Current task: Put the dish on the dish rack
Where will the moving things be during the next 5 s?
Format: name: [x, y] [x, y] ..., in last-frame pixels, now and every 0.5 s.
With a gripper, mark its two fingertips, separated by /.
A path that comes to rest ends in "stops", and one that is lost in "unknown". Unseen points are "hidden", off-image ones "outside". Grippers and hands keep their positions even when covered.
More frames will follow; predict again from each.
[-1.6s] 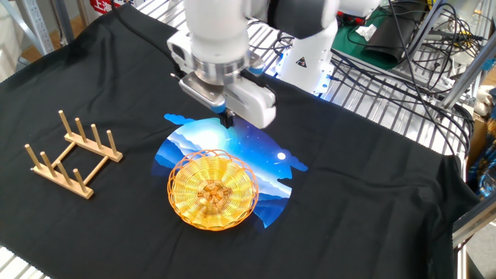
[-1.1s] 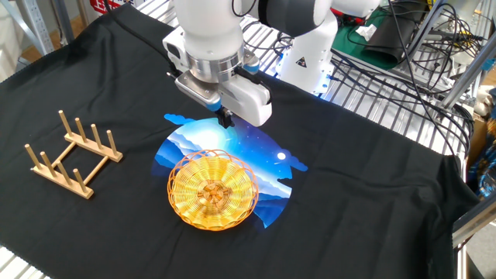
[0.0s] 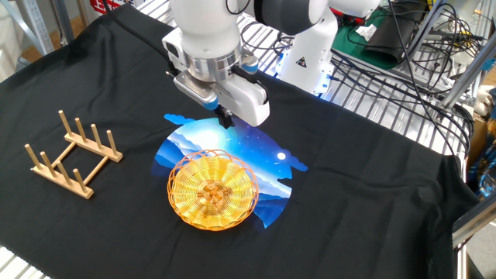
gripper: [226, 125]/[226, 125] [226, 125]/[226, 125] [226, 125]/[226, 125] [225, 125]/[225, 125] [215, 123]/[215, 123] [208, 120]/[208, 120] [204, 123]/[204, 123] [202, 128]/[202, 128] stops

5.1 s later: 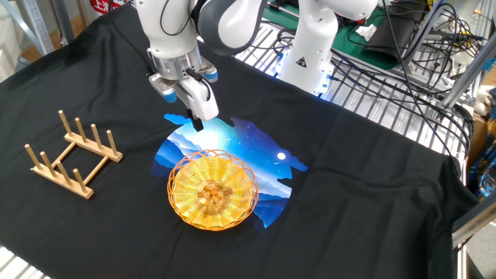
gripper: [199, 129]/[199, 129] [199, 131]/[199, 131] [200, 139]/[200, 139] [196, 143]/[196, 143] [196, 146]/[196, 146] [196, 146]/[196, 146] [196, 146]/[196, 146] [196, 146]/[196, 146] [189, 142]/[205, 157] [190, 146]/[206, 160] [192, 150]/[207, 163]

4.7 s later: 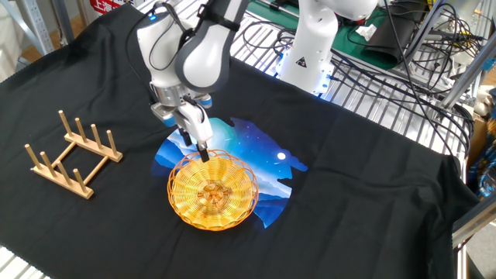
gripper: [191, 147]/[206, 160] [193, 150]/[207, 164] [194, 155]/[208, 167] [195, 158]/[208, 171] [195, 161]/[207, 174] stops

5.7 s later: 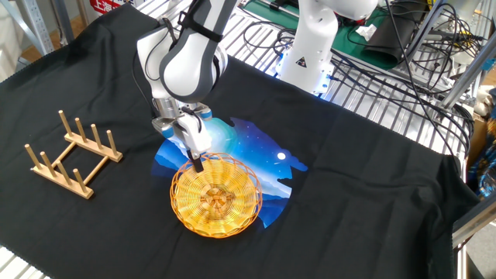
yellow woven dish: [216, 196] [216, 191] [215, 185] [213, 180] [209, 175] [204, 169] [200, 164] [187, 154] [177, 145] [169, 140] [157, 131]
gripper: [198, 169]/[202, 172] [200, 164]/[201, 164] [199, 155]/[200, 155] [198, 151]/[199, 152] [194, 142]/[194, 143] [186, 135]/[187, 135] [183, 132]/[183, 133] [166, 119]/[167, 120] [155, 111]/[156, 112] [154, 111]/[155, 111] [134, 97]/[135, 98]

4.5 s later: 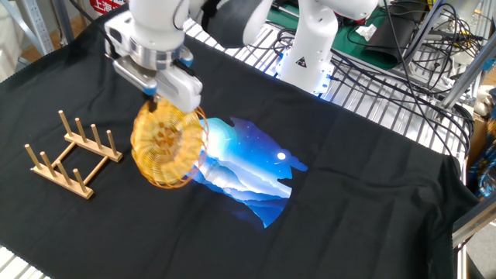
yellow woven dish: [169, 140] [157, 131] [141, 124] [132, 121] [122, 117] [119, 115] [115, 113] [113, 112] [115, 113] [117, 114] [109, 107]
gripper: [154, 111]/[155, 111] [134, 97]/[135, 98] [121, 90]/[122, 91] [112, 86]/[113, 87] [104, 82]/[105, 83] [100, 81]/[102, 82] [93, 76]/[94, 76] [96, 75]/[97, 76] [99, 76]/[100, 77] [99, 76]/[100, 77] [91, 68]/[92, 69]

